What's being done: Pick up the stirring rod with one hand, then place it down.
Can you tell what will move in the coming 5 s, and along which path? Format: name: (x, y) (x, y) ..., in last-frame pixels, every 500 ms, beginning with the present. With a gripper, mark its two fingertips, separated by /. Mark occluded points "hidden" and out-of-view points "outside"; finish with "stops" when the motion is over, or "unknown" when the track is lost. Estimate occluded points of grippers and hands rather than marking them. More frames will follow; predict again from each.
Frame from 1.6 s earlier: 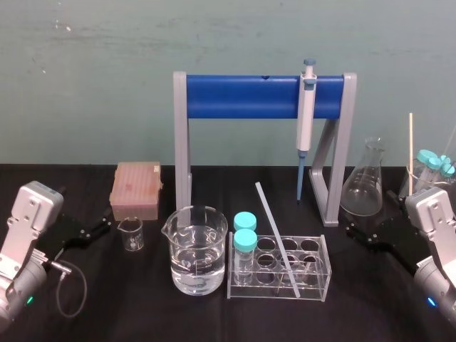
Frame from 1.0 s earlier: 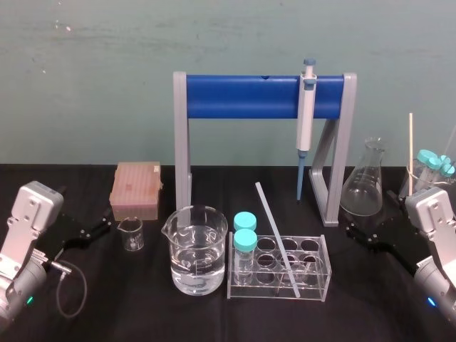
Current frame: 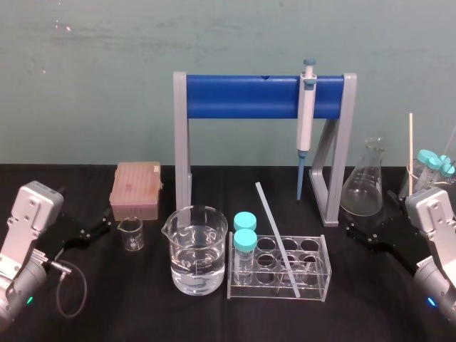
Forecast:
white stirring rod: (278, 240) (278, 240) (278, 240) (278, 240) (278, 240) (278, 240) (278, 240) (278, 240) (279, 236) (284, 217) (298, 188)
robot's right gripper: (346, 213)/(385, 194) (340, 218)/(377, 198) (294, 216)/(323, 194) (251, 211)/(279, 188) (237, 206)/(265, 186) (235, 210)/(264, 191) (238, 208)/(261, 192) (245, 203)/(256, 196) (251, 199)/(254, 197) (259, 182)/(262, 180) (282, 154)/(285, 152)

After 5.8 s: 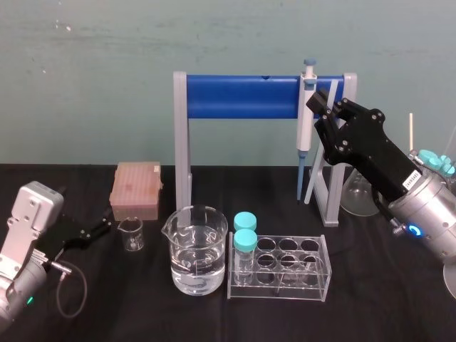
white stirring rod: (321, 142) (318, 143) (318, 146) (320, 148) (318, 148) (316, 150) (305, 193) (296, 212) (288, 225) (280, 236) (276, 239)
robot's right gripper: (311, 94)/(315, 92) (308, 97)/(312, 94) (308, 100)/(311, 98) (310, 101)/(313, 99) (308, 102)/(311, 99) (306, 104)/(309, 102) (289, 151)/(291, 149) (277, 165)/(279, 163) (265, 179)/(267, 177) (259, 197)/(261, 195) (259, 198)/(261, 196)

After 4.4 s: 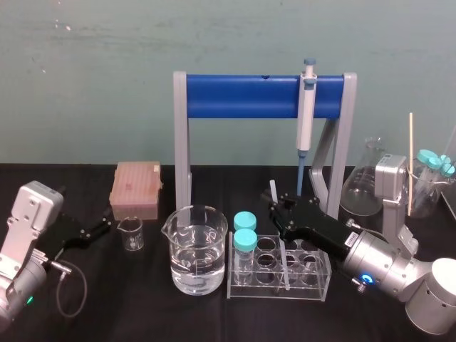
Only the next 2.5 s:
robot's right gripper: (260, 196)/(262, 194) (259, 198)/(261, 196) (253, 200)/(263, 191) (247, 205)/(269, 186) (302, 214)/(332, 194) (347, 215)/(386, 204)

